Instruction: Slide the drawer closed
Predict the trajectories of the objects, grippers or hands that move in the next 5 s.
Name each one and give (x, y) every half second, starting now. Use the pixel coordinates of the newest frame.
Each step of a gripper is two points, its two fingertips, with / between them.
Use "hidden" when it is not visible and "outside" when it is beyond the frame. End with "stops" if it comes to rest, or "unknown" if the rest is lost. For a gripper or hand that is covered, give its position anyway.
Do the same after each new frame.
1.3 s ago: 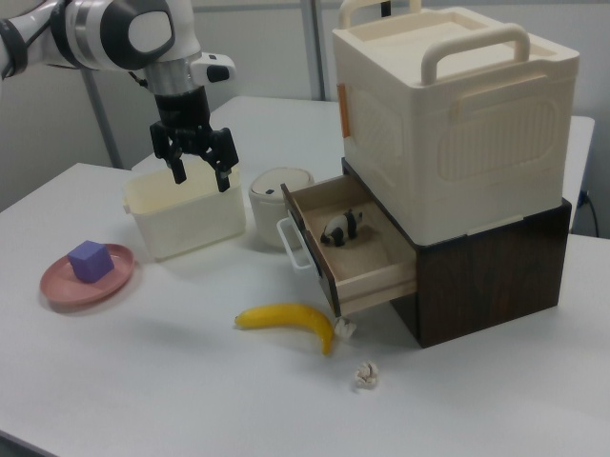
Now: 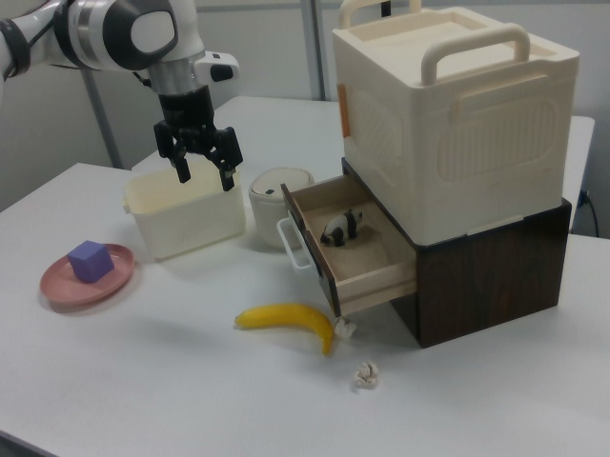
wooden drawer with white handle: (364, 238) (364, 238) (364, 238) (364, 238) (364, 238) (364, 238) (364, 238) (364, 238) (364, 238) (373, 236) (393, 230)
gripper: (228, 188)/(188, 181) (226, 190)/(191, 184) (223, 193)/(193, 188) (215, 195)/(202, 193) (208, 197)/(207, 197) (207, 196)/(207, 195) (212, 184)/(212, 184) (216, 194)/(216, 194) (235, 239)/(235, 239) (267, 259)/(267, 259) (296, 257)/(296, 256)

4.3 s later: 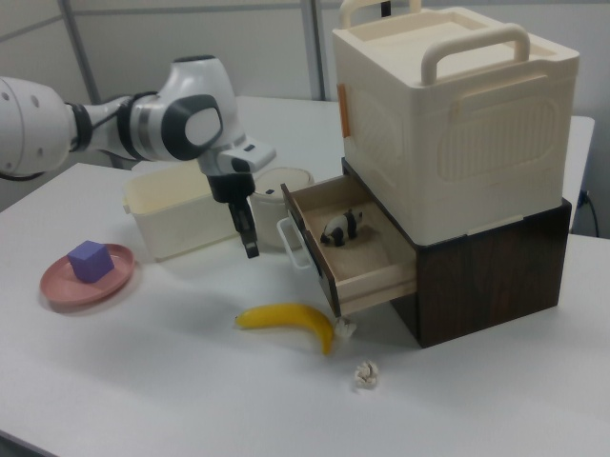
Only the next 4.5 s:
wooden drawer with white handle: (364, 238) (384, 233) (404, 227) (421, 222) (433, 219) stops
gripper: (251, 253)/(251, 253) (286, 260)/(286, 260) (310, 256)/(310, 255) (343, 239)/(343, 239) (355, 228)/(355, 227) (356, 225)/(356, 225) (321, 199)/(321, 198) (243, 201)/(242, 201) (215, 206)/(206, 204) (224, 200)/(185, 193)

